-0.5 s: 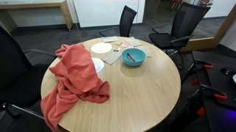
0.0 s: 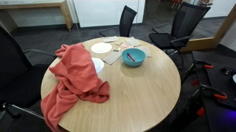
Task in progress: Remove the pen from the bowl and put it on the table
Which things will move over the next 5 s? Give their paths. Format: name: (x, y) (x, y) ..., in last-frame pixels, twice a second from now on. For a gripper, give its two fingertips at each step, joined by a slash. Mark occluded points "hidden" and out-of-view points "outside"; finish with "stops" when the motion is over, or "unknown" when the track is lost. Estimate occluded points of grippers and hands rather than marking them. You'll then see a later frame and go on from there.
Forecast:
gripper: outside outside (186, 2)/(185, 2) (159, 18)/(152, 21) (148, 28)/(141, 33) (148, 33)/(141, 37) (147, 34)/(141, 39) (141, 42)/(134, 47) (137, 49)/(130, 55) (134, 53)/(128, 59) (133, 56)/(128, 60)

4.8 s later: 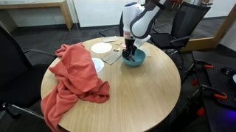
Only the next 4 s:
red pen: (131, 58) (131, 57) (132, 56) (132, 55) (134, 53) (140, 59) (148, 66) (152, 72) (151, 74)
gripper: (133, 55)/(128, 60) (131, 57)/(130, 59) (130, 55)/(129, 56) (129, 50)/(127, 51) (130, 47)/(129, 48) (136, 56)/(135, 58) (145, 64)/(144, 66) (148, 71)/(148, 73) (147, 70)/(146, 75)

